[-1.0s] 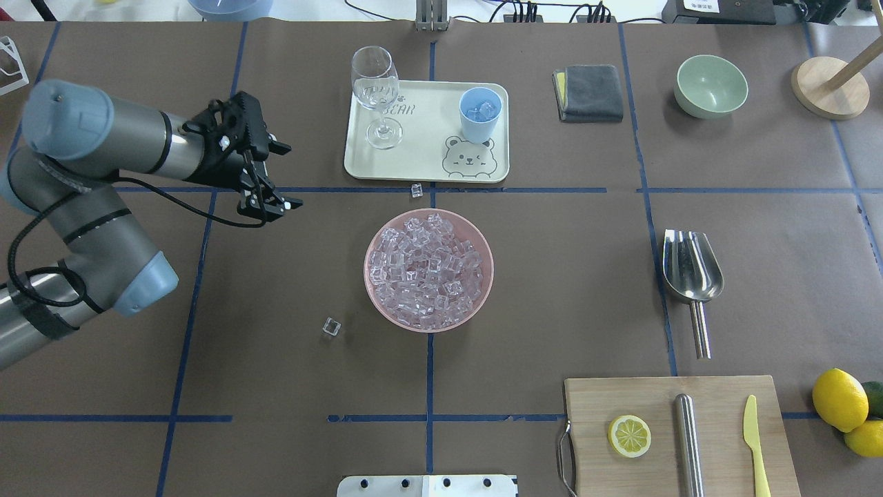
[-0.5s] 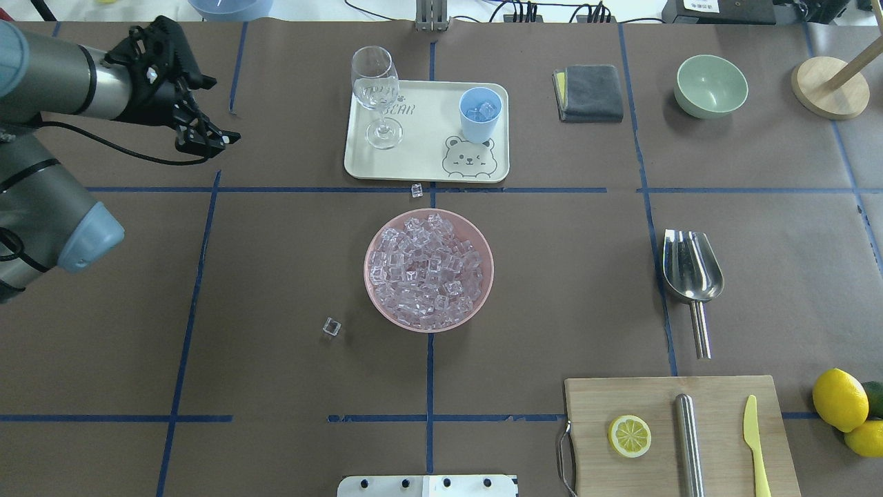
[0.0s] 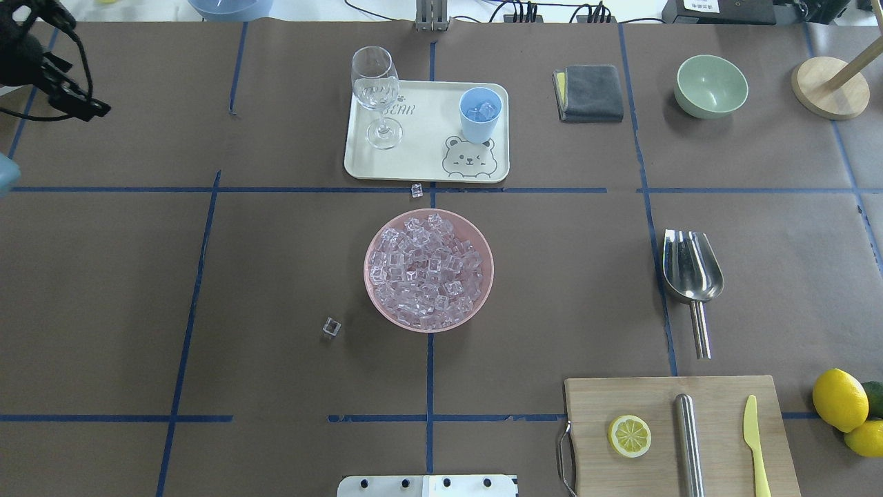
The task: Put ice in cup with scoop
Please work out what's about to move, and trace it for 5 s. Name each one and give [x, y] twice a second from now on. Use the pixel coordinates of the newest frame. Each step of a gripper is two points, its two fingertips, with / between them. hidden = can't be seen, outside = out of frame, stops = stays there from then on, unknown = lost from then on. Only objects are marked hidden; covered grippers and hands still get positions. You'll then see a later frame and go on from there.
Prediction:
robot's left gripper: [73, 72]/[108, 111] outside outside outside outside outside outside outside stops

